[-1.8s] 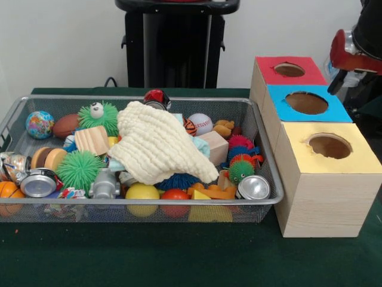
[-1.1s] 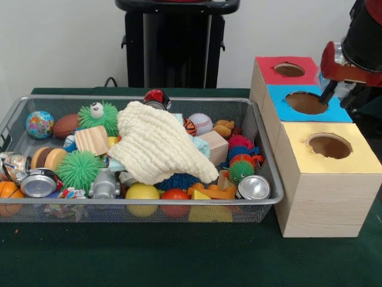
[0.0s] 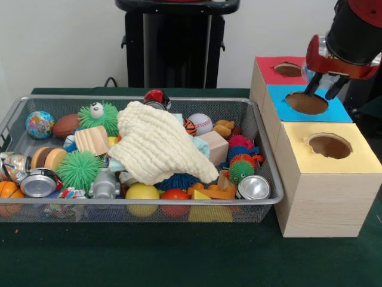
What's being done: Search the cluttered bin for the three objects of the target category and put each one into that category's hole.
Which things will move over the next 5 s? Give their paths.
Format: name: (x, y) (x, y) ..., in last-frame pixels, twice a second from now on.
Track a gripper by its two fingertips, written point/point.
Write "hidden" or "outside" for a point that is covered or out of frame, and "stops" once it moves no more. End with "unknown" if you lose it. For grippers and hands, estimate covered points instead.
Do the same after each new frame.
crushed clear plastic bottle: (321, 74) (323, 90) (322, 96) (318, 92) (314, 93) (313, 96) (311, 100) (311, 100) (311, 100) (309, 102) hidden
gripper: (321, 99)/(311, 97) (325, 113)/(314, 112) (327, 122)/(316, 121) (319, 115)/(308, 113) (316, 115)/(306, 113) (314, 125)/(304, 124) (314, 125)/(303, 123) (314, 124)/(303, 123) (314, 124)/(303, 123) (314, 125)/(292, 121) (314, 125)/(292, 121)

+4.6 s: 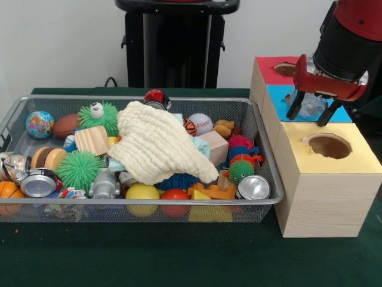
gripper: (314, 125)/(293, 121) (314, 125)/(292, 121) (314, 125)/(293, 121) (306, 112)/(284, 107) (288, 67)/(261, 58) (217, 41)/(187, 29) (142, 48)/(112, 36) (119, 67)/(88, 57) (164, 119)/(132, 114) (194, 152)/(167, 149) (203, 155)/(178, 153)

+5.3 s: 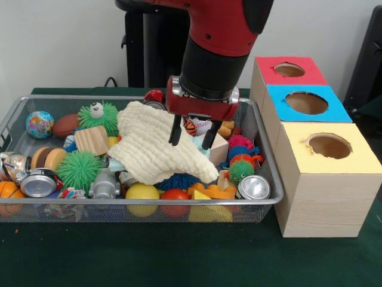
cream cloth: (159, 145) (159, 145) (158, 145) (158, 146) (158, 146) (158, 146) (137, 123) (71, 50) (73, 55) (79, 63) (77, 61)
light blue cloth: (164, 145) (164, 145) (163, 146) (163, 147) (164, 147) (164, 146) (155, 134) (75, 77) (79, 83) (86, 91) (83, 90)
gripper: (200, 149)/(176, 147) (189, 145)/(166, 142) (179, 148)/(156, 145) (178, 151)/(156, 149) (168, 152)/(168, 152) (168, 151)/(168, 151) (131, 100)/(131, 100) (68, 14)/(68, 14) (69, 18)/(69, 18) (74, 34)/(74, 34) (71, 31)/(71, 31)

